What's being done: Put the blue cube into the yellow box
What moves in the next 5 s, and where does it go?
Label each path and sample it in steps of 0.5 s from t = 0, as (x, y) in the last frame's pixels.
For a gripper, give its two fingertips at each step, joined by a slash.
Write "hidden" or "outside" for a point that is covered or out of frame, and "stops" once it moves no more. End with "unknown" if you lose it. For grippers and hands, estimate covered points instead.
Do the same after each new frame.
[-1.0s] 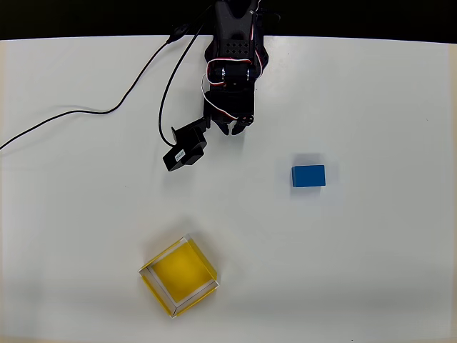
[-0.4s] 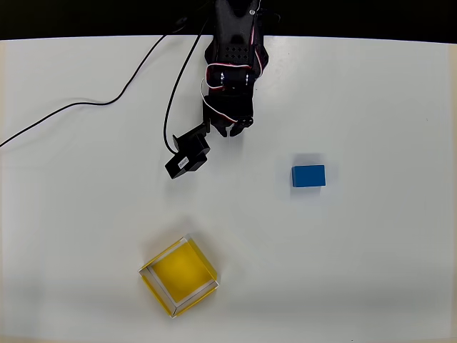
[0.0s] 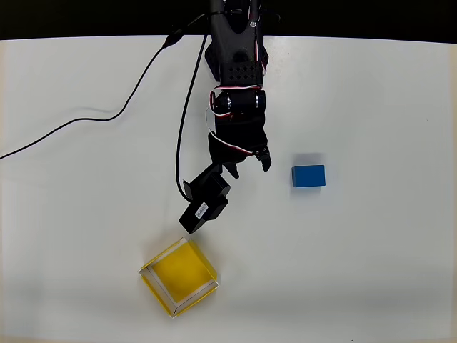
blue cube: (308, 176) (308, 176) (308, 176) (308, 176) (308, 176) (308, 176) (305, 181) (289, 207) (273, 232) (242, 263) (189, 272)
gripper: (239, 179)/(262, 174) (274, 207)/(305, 186) (296, 195)/(317, 166) (294, 189)/(311, 159) (295, 194)/(311, 165) (300, 190)/(314, 161) (300, 189)/(311, 167) (299, 194)/(308, 178) (261, 240)/(273, 227) (247, 276)/(264, 267) (158, 273)/(179, 273)

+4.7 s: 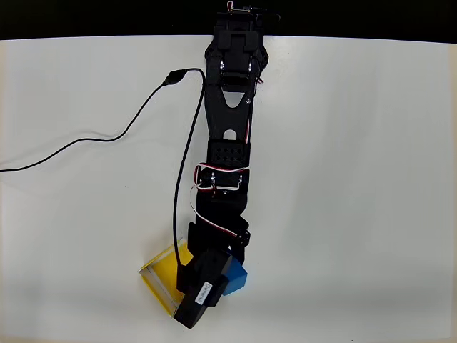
blue cube: (229, 276) (162, 270) (159, 276) (169, 278) (178, 279) stops
gripper: (216, 282)/(234, 275) (138, 270)/(159, 274) (142, 280)/(162, 284) (162, 285)/(181, 287) (161, 281)/(184, 285) (157, 288)/(182, 291) (163, 265)/(174, 267) (198, 204)/(200, 204) (220, 167)/(222, 167) (225, 133)/(226, 133) (225, 133)/(226, 133)

